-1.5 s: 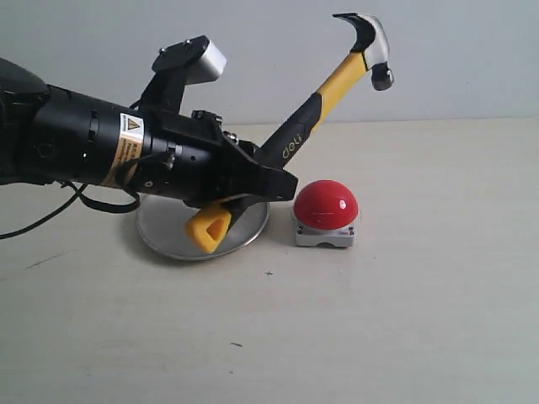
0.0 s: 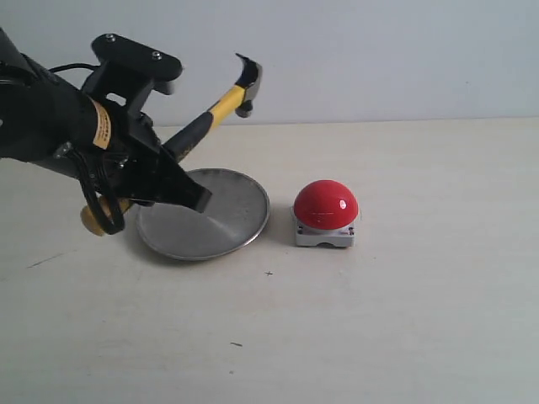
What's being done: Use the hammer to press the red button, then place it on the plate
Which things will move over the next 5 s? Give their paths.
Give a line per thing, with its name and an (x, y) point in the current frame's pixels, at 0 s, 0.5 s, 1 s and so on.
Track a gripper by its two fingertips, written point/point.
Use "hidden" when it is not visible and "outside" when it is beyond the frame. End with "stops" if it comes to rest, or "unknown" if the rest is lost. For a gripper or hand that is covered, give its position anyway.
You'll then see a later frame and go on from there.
black and yellow hammer: (178, 148) (215, 170) (252, 192) (272, 205) (276, 172) (279, 163) (259, 186) (215, 144) (175, 156) (169, 138) (176, 131)
robot's left gripper: (155, 178)/(176, 188) (228, 216)/(250, 223) (260, 238)/(282, 246) (252, 252)/(274, 261) (263, 166)/(288, 172) (256, 271)/(276, 281) (259, 213)/(281, 220) (201, 200)/(222, 202) (144, 194)/(165, 193) (161, 187)/(179, 181) (202, 172)/(214, 162)

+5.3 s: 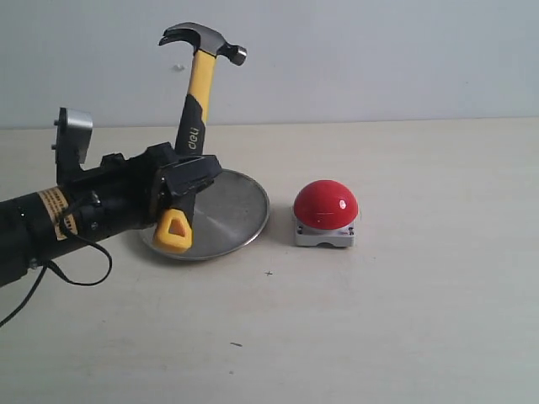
black and yellow hammer: (190, 135) (175, 156) (181, 167) (178, 170) (163, 177) (155, 176) (161, 184) (169, 180) (170, 183) (172, 188) (180, 190)
robot's left gripper: (213, 172)/(221, 162) (193, 191)/(201, 180) (198, 200)/(207, 192) (189, 194)/(196, 182) (180, 208)/(189, 196) (172, 205)/(182, 192) (177, 214)/(187, 201) (186, 208)/(195, 195) (187, 210)/(197, 197) (190, 215)/(199, 202) (188, 217)/(198, 204)

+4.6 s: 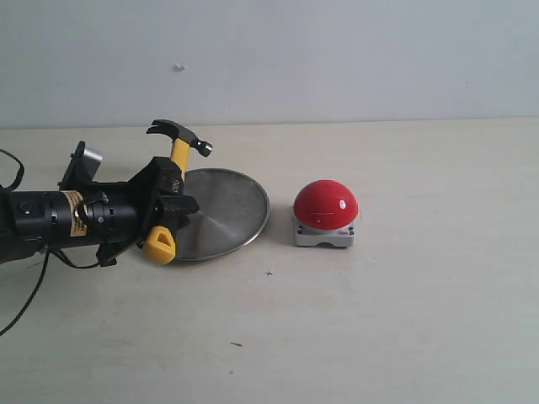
black and yellow hammer: (173, 189) (181, 190) (190, 192) (196, 194) (199, 198) (199, 205) (210, 208) stops
robot's left gripper: (190, 216)/(199, 202) (185, 220)/(195, 207) (198, 211)/(208, 198) (211, 222)/(221, 210) (214, 227)/(224, 215) (211, 231)/(227, 214) (204, 238)/(224, 219) (192, 204)/(208, 191) (88, 118)/(89, 118) outside outside

